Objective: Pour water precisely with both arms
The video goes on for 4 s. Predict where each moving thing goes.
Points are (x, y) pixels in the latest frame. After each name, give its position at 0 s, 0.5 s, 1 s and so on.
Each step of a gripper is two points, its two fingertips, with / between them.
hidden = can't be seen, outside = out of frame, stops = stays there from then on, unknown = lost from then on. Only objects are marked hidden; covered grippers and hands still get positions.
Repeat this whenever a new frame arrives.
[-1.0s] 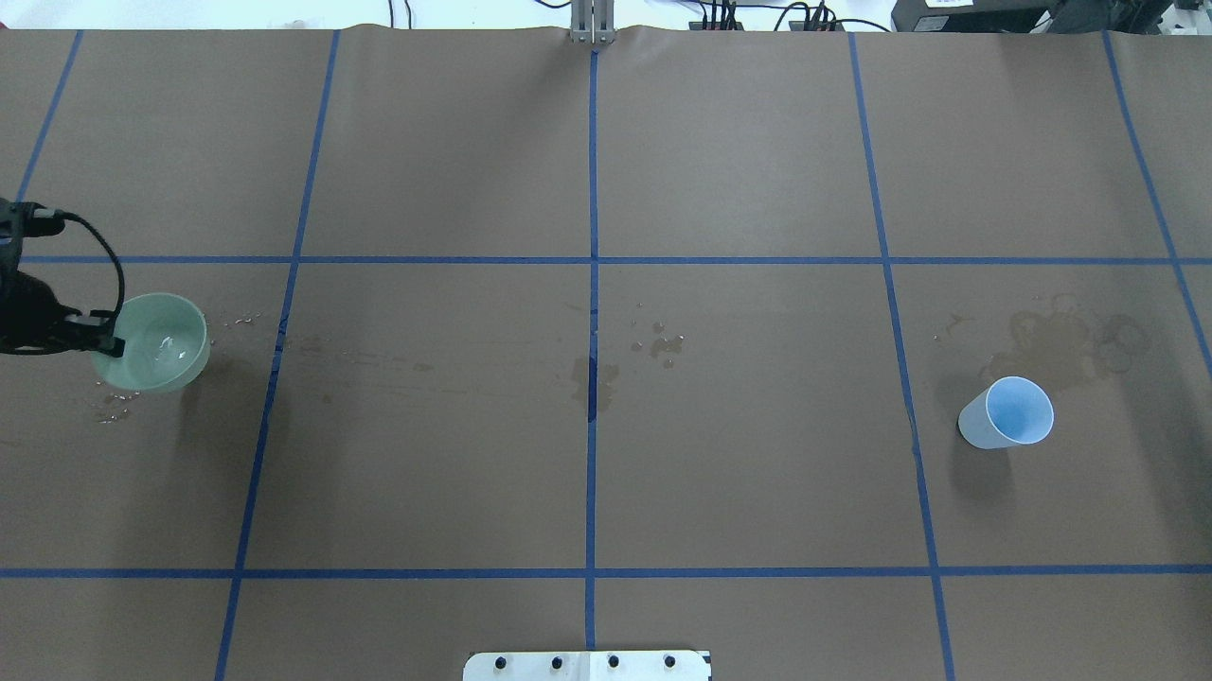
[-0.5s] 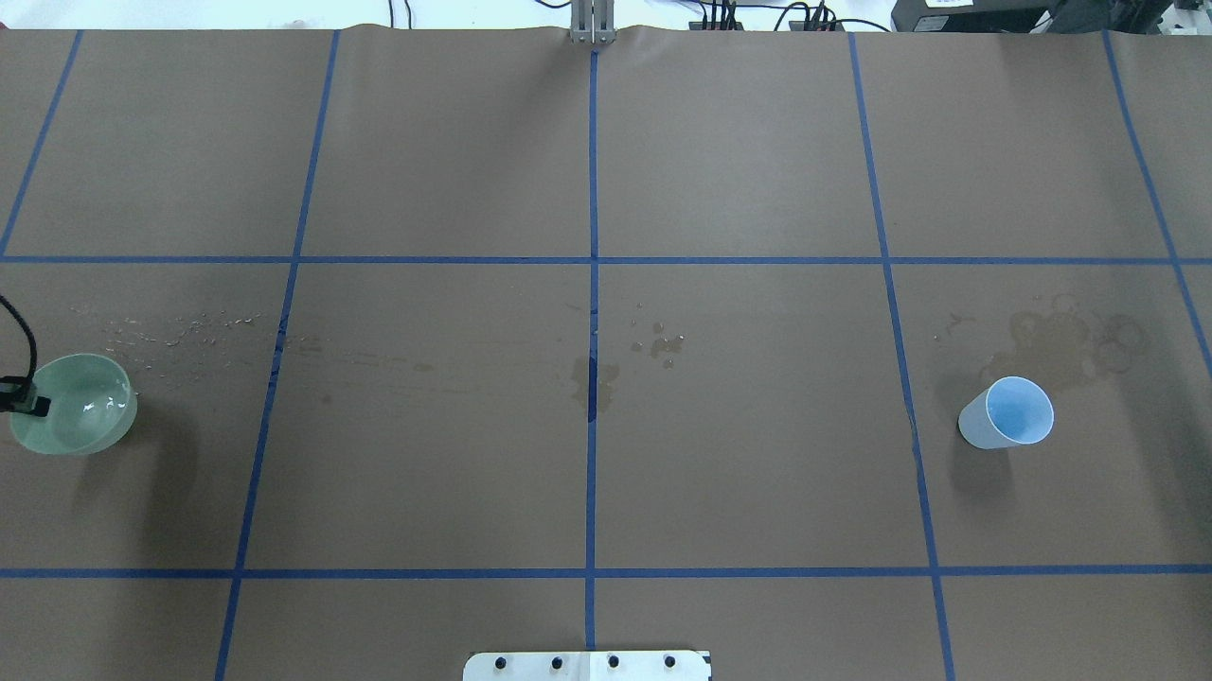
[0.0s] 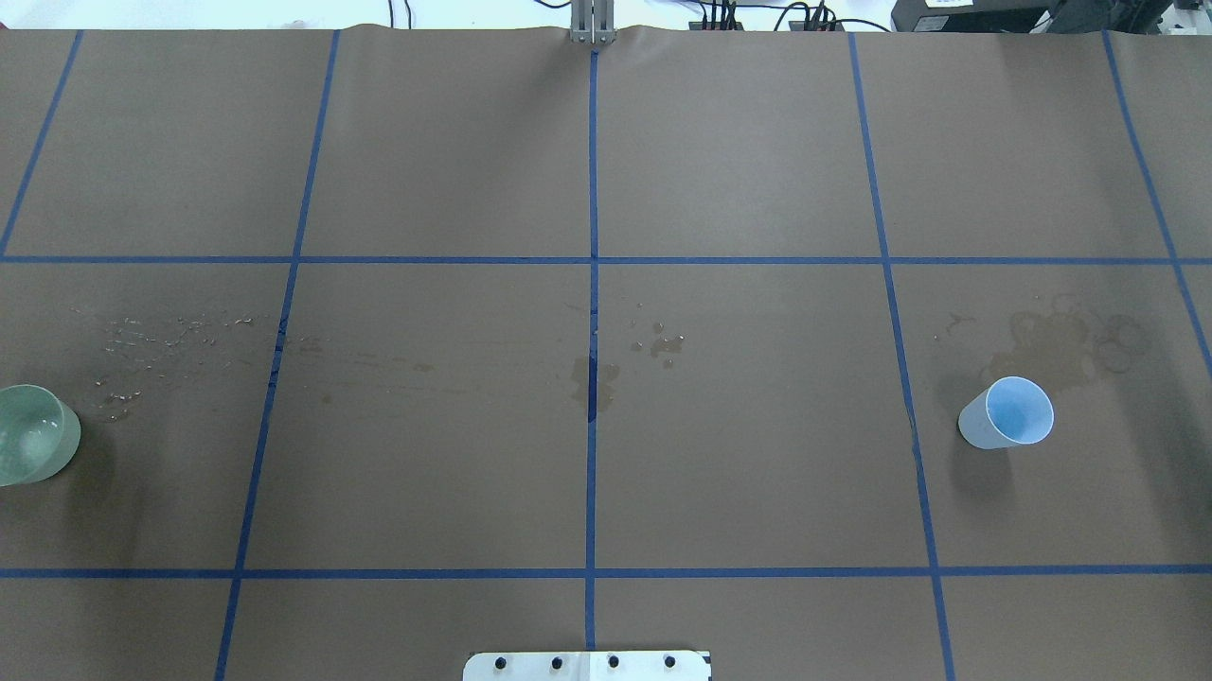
robot's left gripper: outside outside outside/(2, 327) outside outside outside outside outside outside

